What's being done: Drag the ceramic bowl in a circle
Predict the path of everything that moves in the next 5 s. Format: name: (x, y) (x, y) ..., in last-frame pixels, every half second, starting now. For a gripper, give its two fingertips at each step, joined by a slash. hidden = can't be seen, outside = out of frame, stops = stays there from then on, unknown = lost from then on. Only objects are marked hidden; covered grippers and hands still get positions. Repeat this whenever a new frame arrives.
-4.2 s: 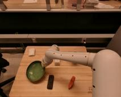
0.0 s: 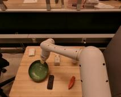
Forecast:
green ceramic bowl: (39, 71) (38, 71) (38, 71) (38, 70) (38, 70) (37, 70) (34, 71) (33, 74) (35, 74) (36, 72) (37, 71)
robot's right gripper: (44, 63)/(44, 64) (44, 63)/(44, 63) (44, 63)/(43, 63) (43, 62)/(42, 63) (42, 62)/(42, 63) (42, 62)/(42, 63) (37, 62)/(37, 63) (36, 66)/(36, 67) (40, 64)/(39, 65) (41, 65)/(41, 65) (42, 63)/(41, 64)

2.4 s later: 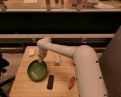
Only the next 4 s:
green ceramic bowl: (37, 70) (35, 70) (32, 73) (34, 74) (36, 73) (37, 71) stops
robot's right gripper: (42, 62)/(42, 63) (38, 62)/(38, 62) (36, 66)/(36, 66) (39, 65)/(39, 65) (41, 65)/(41, 65) (42, 63)/(41, 63) stops

